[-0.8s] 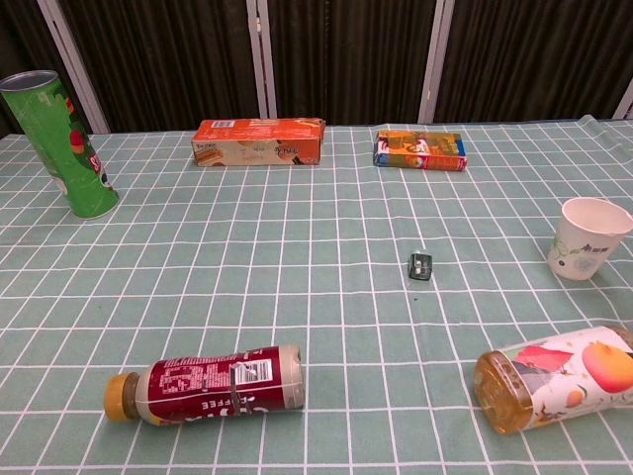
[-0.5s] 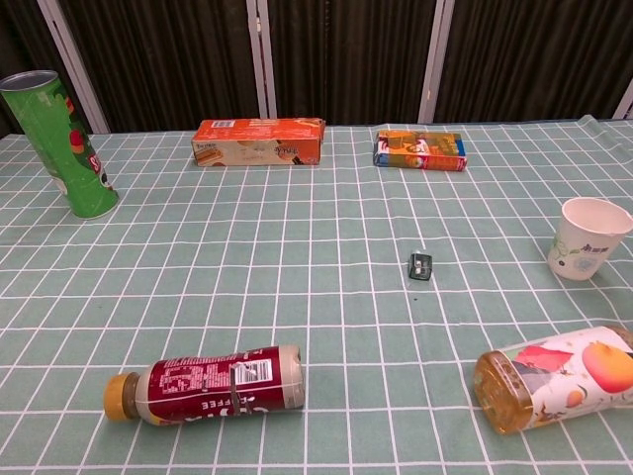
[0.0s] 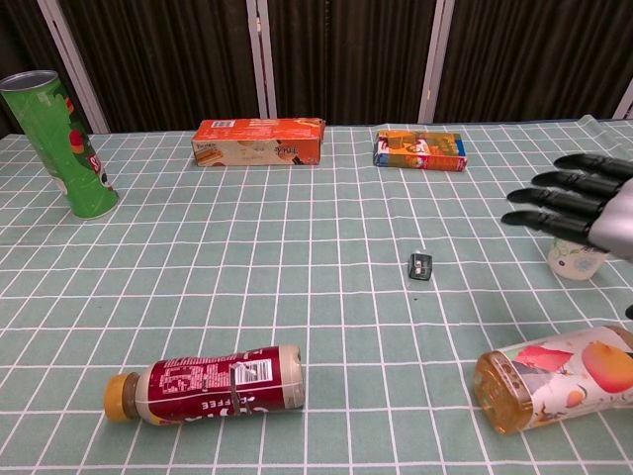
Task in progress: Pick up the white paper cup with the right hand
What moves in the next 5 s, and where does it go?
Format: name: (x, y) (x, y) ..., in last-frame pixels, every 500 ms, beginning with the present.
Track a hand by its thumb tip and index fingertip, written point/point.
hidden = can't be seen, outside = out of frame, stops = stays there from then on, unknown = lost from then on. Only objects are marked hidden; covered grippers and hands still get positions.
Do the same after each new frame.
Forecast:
white paper cup: (587, 238) (587, 238) (587, 238) (574, 233) (536, 229) (525, 243) (542, 266) (549, 280) (544, 274) (544, 271) (527, 254)
five-fingered robot hand: (627, 313)/(501, 220) (603, 281)/(506, 234) (604, 267)/(525, 235) (592, 253)/(525, 221) (546, 250)/(498, 213) (541, 277)/(481, 208) (573, 294)/(475, 215) (583, 312)/(464, 257) (571, 300)/(459, 258) (563, 303)/(458, 260) (543, 285)/(460, 242)

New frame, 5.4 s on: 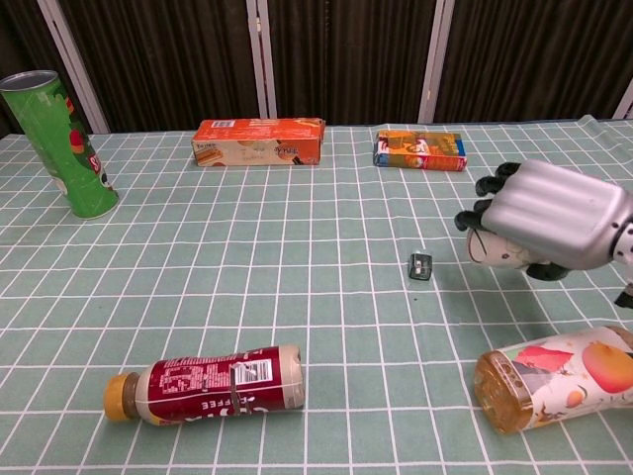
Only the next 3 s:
white paper cup: (513, 239) (463, 222) (412, 216) (418, 219) (427, 247) stops
five-fingered robot hand: (527, 271)/(461, 228) (466, 252)/(422, 198) (405, 241)/(381, 182) (410, 244)/(387, 186) (429, 256)/(389, 168) (443, 246)/(398, 144) outside

